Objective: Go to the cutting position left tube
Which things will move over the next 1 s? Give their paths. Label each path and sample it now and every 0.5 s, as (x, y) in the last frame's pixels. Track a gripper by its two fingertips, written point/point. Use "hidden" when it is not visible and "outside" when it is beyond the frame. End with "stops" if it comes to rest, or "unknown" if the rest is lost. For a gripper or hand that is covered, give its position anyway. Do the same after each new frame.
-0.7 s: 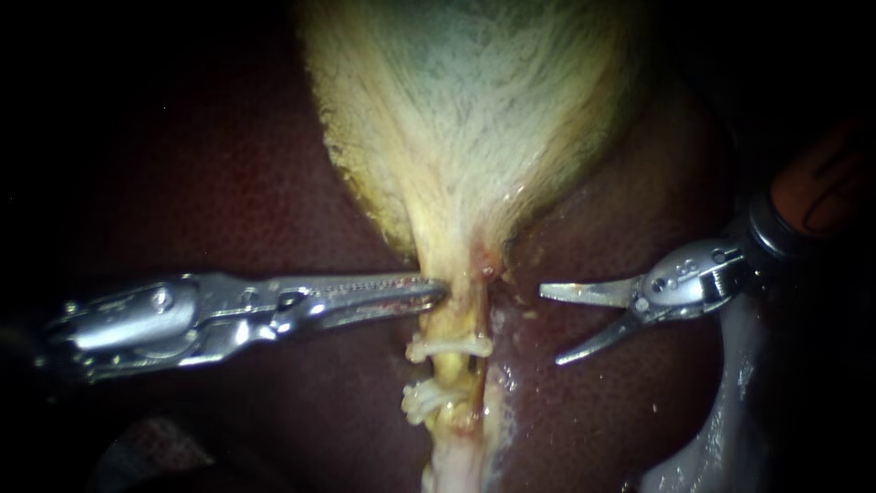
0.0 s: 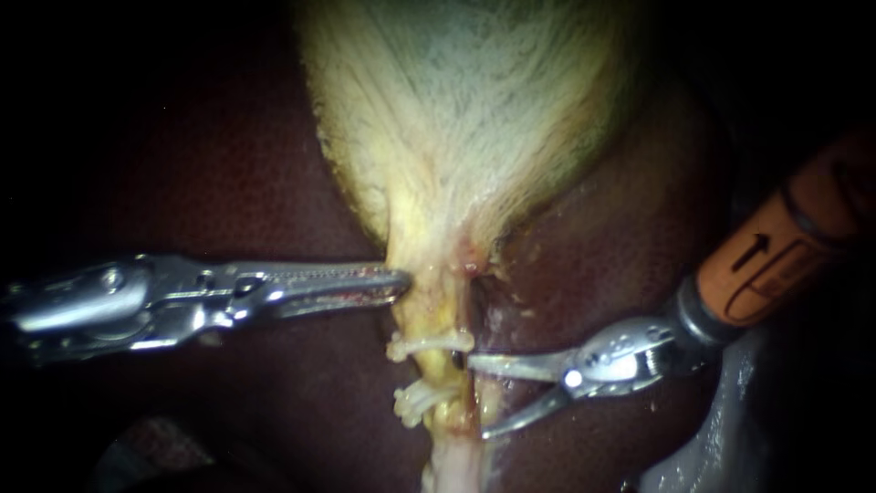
right gripper: (468, 360)/(482, 435) (446, 362)/(457, 429) (445, 363)/(445, 428)

